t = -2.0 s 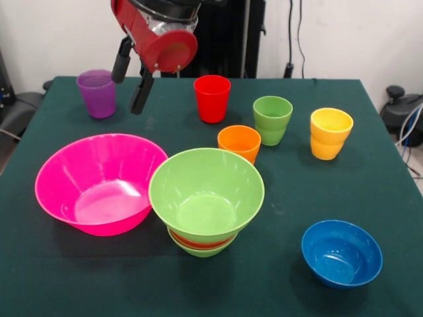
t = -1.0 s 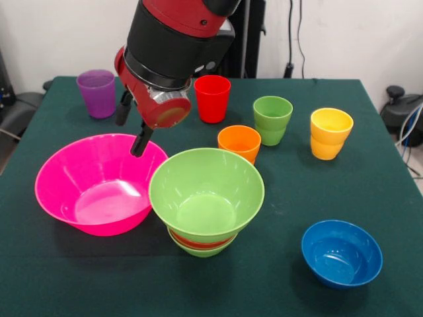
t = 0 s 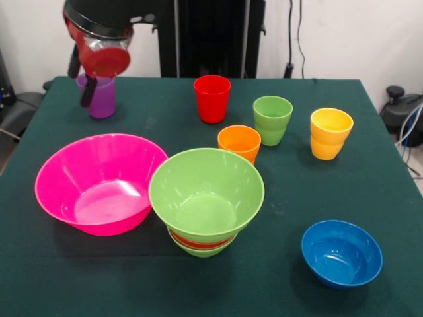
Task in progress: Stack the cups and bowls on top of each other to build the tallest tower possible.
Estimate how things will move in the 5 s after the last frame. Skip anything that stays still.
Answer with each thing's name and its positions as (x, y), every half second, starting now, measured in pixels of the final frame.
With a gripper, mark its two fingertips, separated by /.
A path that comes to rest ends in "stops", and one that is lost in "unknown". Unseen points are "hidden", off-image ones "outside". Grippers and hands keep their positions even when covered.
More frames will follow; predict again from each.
gripper: (79, 100)/(71, 78) (56, 105)/(49, 85) (55, 140)/(50, 123) (77, 156)/(72, 141) (97, 166)/(91, 153) (112, 168)/(102, 155) (123, 155)/(111, 143) (129, 134)/(115, 124) (135, 123)/(120, 113) (135, 114)/(120, 105) (125, 98)/(111, 90)

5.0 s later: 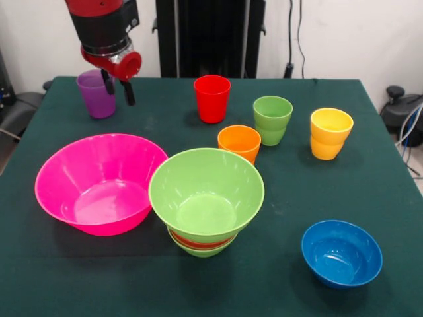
gripper: (129, 103)/(115, 95) (108, 90)/(95, 82) (90, 82)/(77, 74) (87, 86)/(72, 78) (100, 99)/(84, 91) (108, 116)/(92, 108) (104, 125)/(89, 117) (97, 127)/(83, 119) (95, 128)/(81, 121) (84, 125)/(71, 117) (53, 115)/(41, 107)

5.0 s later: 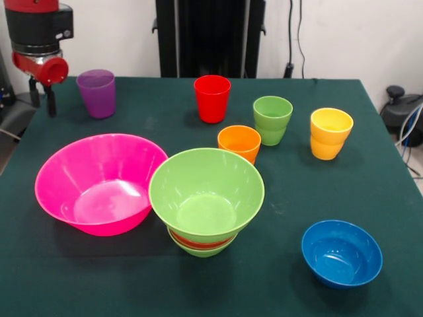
gripper: (49, 114)/(38, 107) (52, 120)/(39, 113) (76, 137)/(62, 130) (78, 141)/(64, 136) (85, 145)/(71, 140) (72, 141)/(59, 135) (51, 128)/(39, 123) (43, 120)/(32, 116) (49, 123)/(37, 119) (53, 124)/(41, 122) (69, 130)/(57, 128)

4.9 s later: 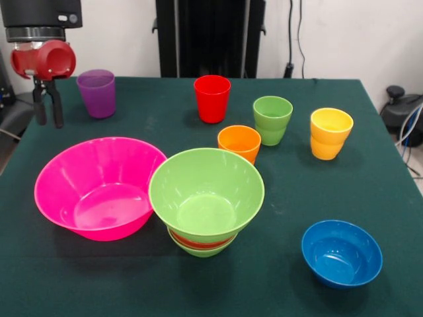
large pink bowl: (101, 188) (101, 188) (101, 188) (101, 188) (101, 188) (101, 188) (101, 188) (101, 188) (101, 187) (99, 181) (97, 176)
gripper: (57, 125)/(44, 123) (86, 139)/(72, 137) (99, 153)/(85, 149) (100, 156)/(87, 152) (97, 156)/(85, 151) (67, 144)/(55, 140) (50, 131)/(38, 127) (74, 139)/(61, 134) (96, 145)/(82, 140) (98, 146)/(85, 140) (102, 147)/(89, 141)

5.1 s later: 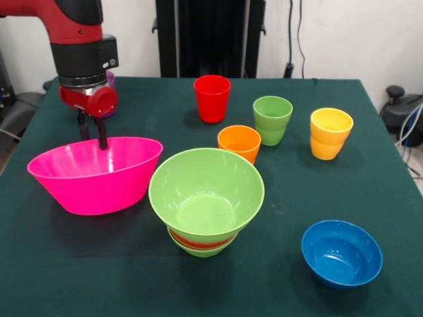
large pink bowl: (96, 175) (97, 176) (106, 168) (107, 161) (105, 161) (102, 161) (99, 158) (95, 155) (92, 155) (100, 159) (102, 160)
gripper: (102, 147)/(89, 141) (100, 146)/(87, 140) (86, 135)/(74, 129) (74, 130)/(62, 123) (82, 132)/(70, 126) (85, 133)/(73, 127) (85, 133)/(72, 126) (88, 137)/(75, 131) (91, 139)/(78, 132) (75, 137)/(62, 131) (55, 128)/(41, 122)

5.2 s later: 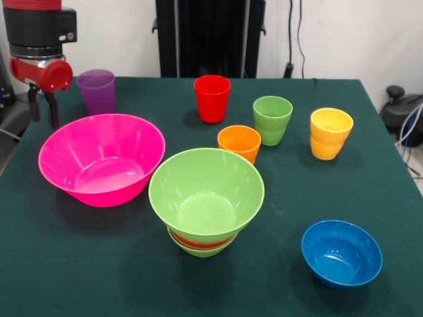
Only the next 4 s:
large pink bowl: (102, 160) (102, 160) (104, 160) (107, 161) (108, 161) (109, 162) (113, 154) (118, 130) (117, 108)
gripper: (52, 127)/(39, 120) (58, 129)/(45, 123) (81, 137)/(66, 131) (96, 143)/(82, 137) (105, 145)/(97, 142) (93, 144)/(93, 144) (90, 143)/(89, 143) (81, 118)/(81, 118) (91, 91)/(91, 91)

